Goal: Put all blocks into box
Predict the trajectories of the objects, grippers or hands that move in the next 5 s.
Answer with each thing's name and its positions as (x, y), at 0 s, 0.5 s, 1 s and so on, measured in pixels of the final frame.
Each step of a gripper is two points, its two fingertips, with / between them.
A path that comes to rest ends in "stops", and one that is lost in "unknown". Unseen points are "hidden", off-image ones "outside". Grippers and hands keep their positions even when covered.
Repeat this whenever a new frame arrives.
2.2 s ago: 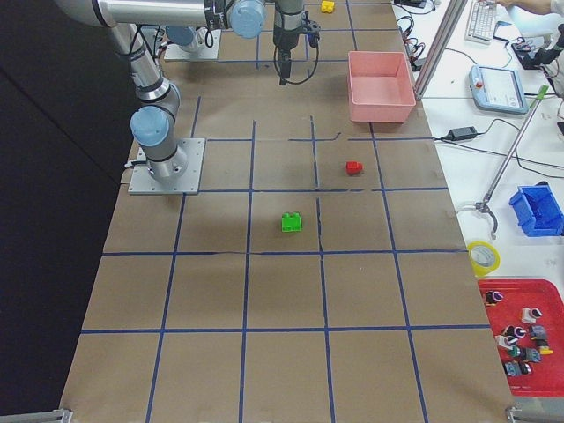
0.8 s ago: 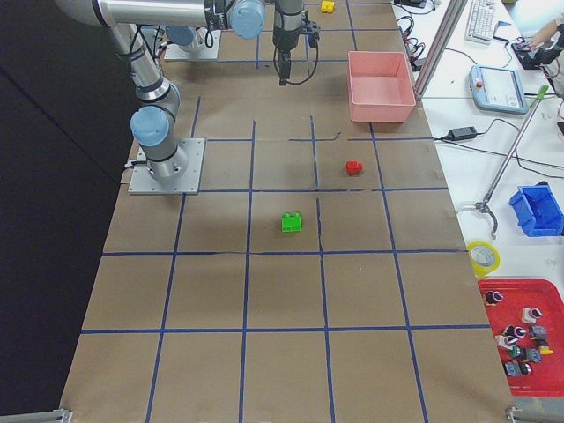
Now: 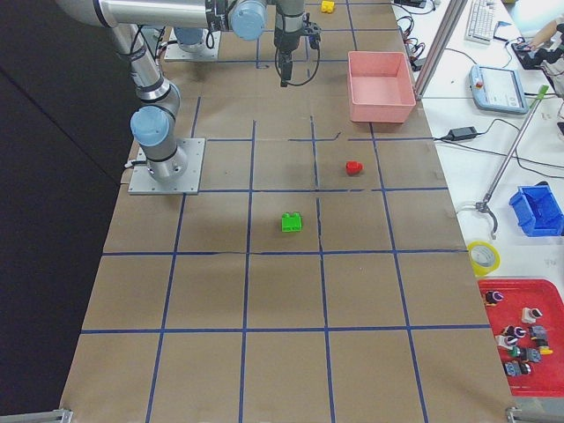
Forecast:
robot's left gripper: outside outside outside outside outside (298, 4)/(293, 12) (295, 15)/(290, 23) stops
robot's right gripper: (282, 69)/(284, 87) (286, 88)/(291, 107) (283, 126)/(287, 148) (289, 156)/(291, 178) (296, 176)/(297, 197) (302, 188)/(303, 211) (302, 199)/(302, 221) (297, 206)/(298, 227) (295, 207)/(295, 228) stops

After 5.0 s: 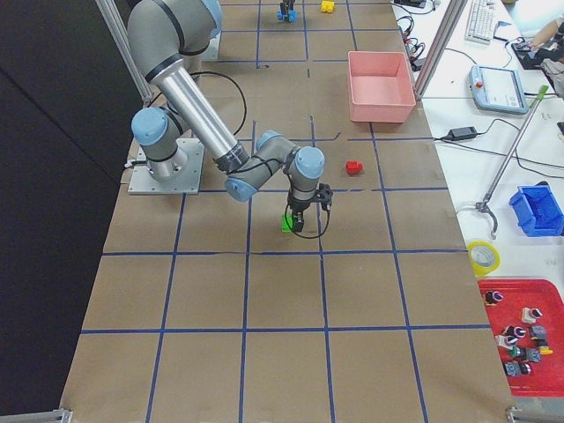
green block: (292, 222) (292, 222) (293, 217) (298, 200) (302, 183) (333, 146) (359, 118) (368, 104) (369, 83) (371, 66) (371, 64)
blue block: (285, 17) (291, 8) (294, 3) hidden hidden hidden hidden hidden hidden (366, 81) (366, 81)
robot's left gripper: (293, 15)/(288, 22) (293, 14)/(289, 19) outside/(298, 6) outside outside outside/(344, 5) (364, 30)/(366, 38) (375, 55)/(377, 63) (379, 47)/(382, 59) (376, 15)/(379, 26) outside/(364, 5)
robot's right gripper: (293, 210)/(294, 231) (292, 214)/(293, 229) (293, 214)/(293, 229) (294, 198)/(295, 214) (321, 158)/(318, 174) (347, 126)/(342, 141) (364, 112)/(358, 125) (379, 90)/(372, 103) (375, 68)/(369, 81) (376, 61)/(370, 73) (376, 58)/(372, 71)

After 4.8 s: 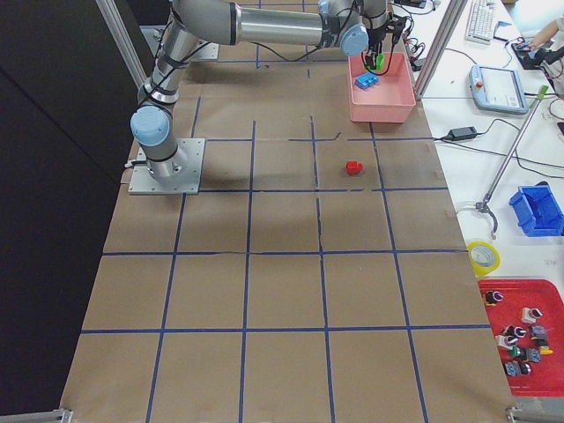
green block: (375, 62) (374, 65) (378, 66) (379, 74) (379, 86) (380, 99) (380, 99) (380, 99) hidden hidden hidden
robot's left gripper: outside/(370, 10) outside outside outside outside/(324, 5) outside/(326, 8) (328, 4)/(326, 12) (328, 6)/(325, 13) (328, 7)/(326, 12) (331, 2)/(329, 7) outside
robot's right gripper: (378, 57)/(373, 69) (374, 62)/(369, 73) (382, 60)/(377, 72) (385, 59)/(379, 75) (388, 61)/(381, 78) (375, 87)/(368, 104) (348, 119)/(342, 136) (340, 140)/(337, 158) (350, 147)/(349, 165) (352, 150)/(354, 169) (352, 155)/(354, 174)

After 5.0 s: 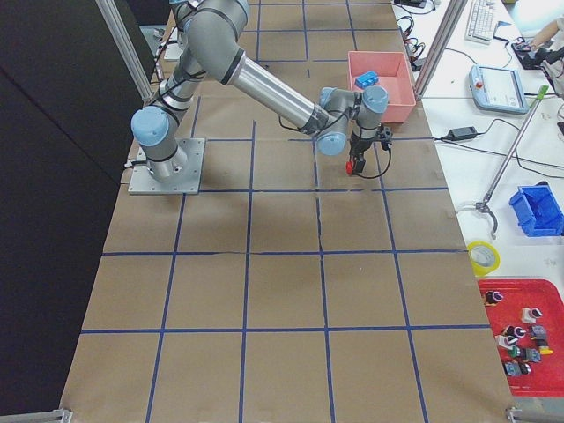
red block: (353, 167) (353, 167) (353, 167) (353, 167) (359, 158) (375, 131) (391, 103) (406, 75) (398, 68) (379, 70) (371, 76)
yellow block: hidden hidden hidden (374, 56) (375, 77) (380, 83) (385, 90) stops
robot's left gripper: outside outside/(361, 4) (367, 30)/(371, 37) (373, 56)/(378, 64) (375, 56)/(381, 67) (371, 15)/(376, 25) outside outside outside stops
robot's right gripper: (352, 155)/(354, 174) (350, 155)/(352, 174) (349, 159)/(350, 175) (348, 164)/(349, 172) (348, 164)/(348, 171) (362, 141)/(362, 148) (387, 98)/(386, 105) (401, 73)/(401, 80) (396, 64)/(395, 71) (370, 70)/(370, 76) (373, 61)/(372, 74)

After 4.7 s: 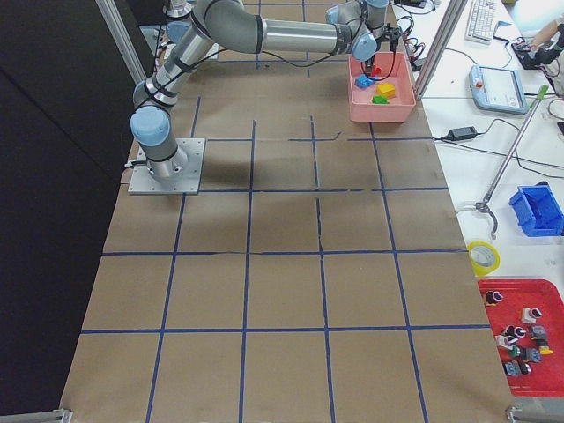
red block: (373, 71) (371, 78) (369, 86) (368, 92) stops
robot's right gripper: (369, 69)/(368, 75) (376, 58)/(374, 74) (379, 62)/(376, 80) (355, 68)/(355, 87) (325, 65)/(326, 84) (306, 59)/(306, 77) (300, 55)/(299, 73) (295, 61)/(294, 79) (299, 61)/(298, 79) stops

